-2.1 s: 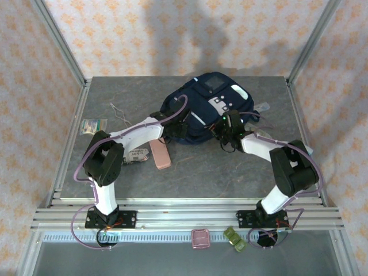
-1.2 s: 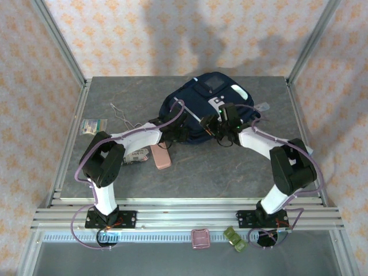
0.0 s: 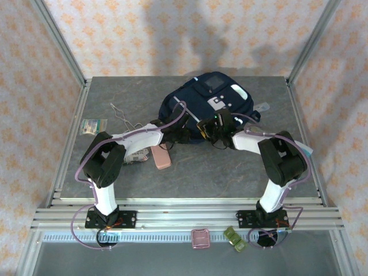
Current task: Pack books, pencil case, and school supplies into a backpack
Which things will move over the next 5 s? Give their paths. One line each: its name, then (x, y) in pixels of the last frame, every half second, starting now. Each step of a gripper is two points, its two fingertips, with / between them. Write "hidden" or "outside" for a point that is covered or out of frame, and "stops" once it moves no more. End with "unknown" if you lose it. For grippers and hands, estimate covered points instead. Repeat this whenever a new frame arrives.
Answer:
left gripper: (189, 138)/(186, 140) (189, 140)/(186, 143) (183, 121)/(182, 128) (189, 125)/(187, 131) (193, 128)/(192, 133) (193, 126)/(191, 131) (195, 128)/(194, 132) (195, 125)/(194, 129) (192, 122)/(191, 125) (190, 121)/(190, 124) (186, 122)/(185, 125)
right gripper: (198, 126)/(205, 138) (197, 127)/(200, 133) (197, 113)/(201, 120) (197, 110)/(200, 117) (197, 107)/(200, 115) (197, 107)/(200, 114) (198, 107)/(201, 114) (198, 105)/(200, 112) stops

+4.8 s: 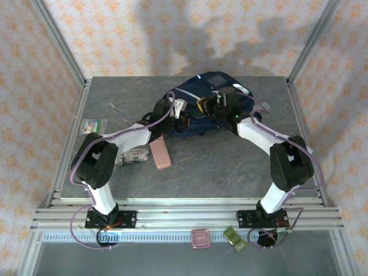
navy blue backpack: (206, 104) (206, 106) (207, 107) (209, 109) stops
left gripper: (190, 121)/(189, 124) (181, 125)/(179, 128) (182, 131)/(181, 134) (197, 142)/(195, 145) (200, 145)/(198, 147) (199, 144)/(198, 146) (185, 139)/(184, 141) (174, 131)/(172, 134) (174, 126)/(172, 129) (189, 127)/(187, 130) (197, 126)/(194, 129)
right gripper: (198, 102)/(201, 109) (200, 109)/(203, 115) (205, 112)/(208, 118) (217, 114)/(221, 120) (218, 127)/(221, 133) (215, 128)/(218, 134) (216, 126)/(219, 131) (218, 122)/(221, 128) (218, 118)/(221, 124) (216, 114)/(220, 120) (215, 114)/(219, 120)

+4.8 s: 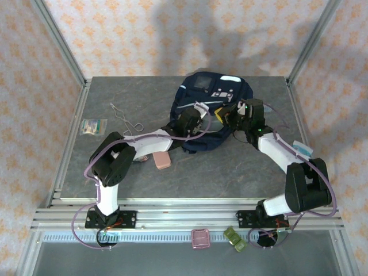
pink pencil case: (160, 151) (160, 151) (160, 151) (160, 151) (160, 151) (160, 151) (160, 151) (163, 148) (174, 140) (199, 134) (225, 128)
left gripper: (198, 128)/(195, 131) (195, 124)/(193, 127) (193, 120)/(191, 123) (190, 117)/(188, 120) (176, 128)/(168, 133) (168, 135)/(157, 140) (164, 140)/(151, 143) (168, 136)/(155, 140) (180, 128)/(167, 133) (188, 127)/(178, 132) (197, 126)/(189, 130)
right gripper: (216, 112)/(219, 118) (215, 118)/(218, 124) (214, 124)/(218, 130) (213, 130)/(217, 136) (212, 132)/(215, 139) (212, 133)/(214, 140) (212, 133)/(214, 140) (201, 140)/(204, 145) (181, 148)/(182, 152) (202, 142)/(204, 147) (223, 137)/(225, 141)

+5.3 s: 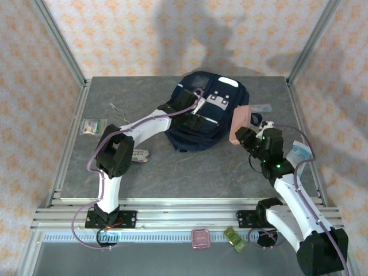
pink pencil case: (240, 125) (238, 129) (237, 130) (237, 129) (223, 135) (214, 131) (212, 126) (212, 126) (212, 125) (205, 120) (203, 122)
left gripper: (202, 125)/(196, 129) (207, 140)/(200, 144) (209, 137)/(202, 141) (204, 135)/(201, 138) (203, 117)/(200, 120) (203, 113)/(196, 118) (200, 123)/(192, 129) (196, 126)/(191, 131) (198, 117)/(194, 119) (199, 119)/(196, 121) (200, 119)/(196, 122)
right gripper: (236, 133)/(238, 138) (235, 136)/(236, 141) (234, 136)/(236, 141) (233, 135)/(235, 140) (223, 139)/(225, 144) (215, 135)/(217, 140) (212, 130)/(215, 136) (212, 130)/(215, 135) (212, 129)/(215, 135) (206, 122)/(209, 130) (207, 125)/(211, 134)

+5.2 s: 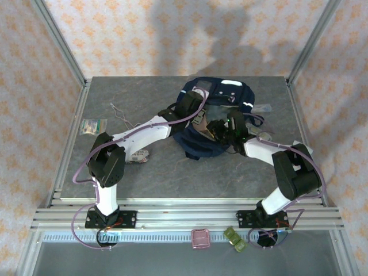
newspaper-print case: (131, 156) (131, 156) (131, 156) (131, 156) (131, 156) (131, 156) (131, 157) (137, 152) (156, 139) (178, 128) (196, 122)
left gripper: (200, 120)/(197, 122) (200, 120)/(196, 123) (200, 122)/(196, 124) (191, 126)/(186, 131) (154, 140)/(149, 151) (126, 150)/(122, 165) (120, 152)/(118, 166) (128, 145)/(124, 158) (148, 129)/(143, 141) (166, 115)/(161, 125) (172, 106)/(171, 115)
right gripper: (207, 126)/(211, 136) (203, 129)/(207, 137) (205, 126)/(209, 135) (212, 135)/(216, 142) (202, 140)/(205, 146) (198, 141)/(199, 148) (199, 140)/(201, 147) (197, 142)/(198, 148) (186, 139)/(188, 145) (185, 133)/(187, 138) (201, 126)/(204, 132)

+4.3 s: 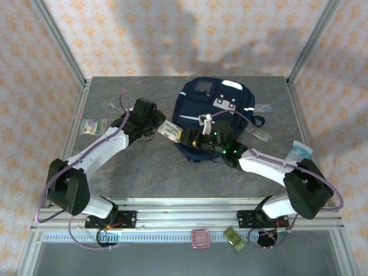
newspaper-print case: (170, 131) (189, 124) (207, 118) (217, 120) (227, 121) (234, 123) (226, 124) (218, 125) (216, 117) hidden hidden
left gripper: (164, 118)/(157, 129) (169, 110)/(167, 119) (175, 101)/(178, 109) (185, 116)/(185, 122) (195, 130)/(193, 135) (203, 139)/(199, 142) (205, 126)/(201, 129) (206, 113)/(203, 116) (214, 117)/(210, 120) (215, 115)/(211, 118) (215, 106)/(213, 114)
right gripper: (178, 135)/(180, 141) (195, 129)/(197, 135) (211, 122)/(214, 129) (220, 124)/(223, 130) (230, 125)/(232, 131) (236, 127)/(238, 133) (229, 128)/(231, 134) (222, 130)/(224, 135) (218, 117)/(221, 124) (219, 121)/(223, 130) (226, 131)/(229, 138)

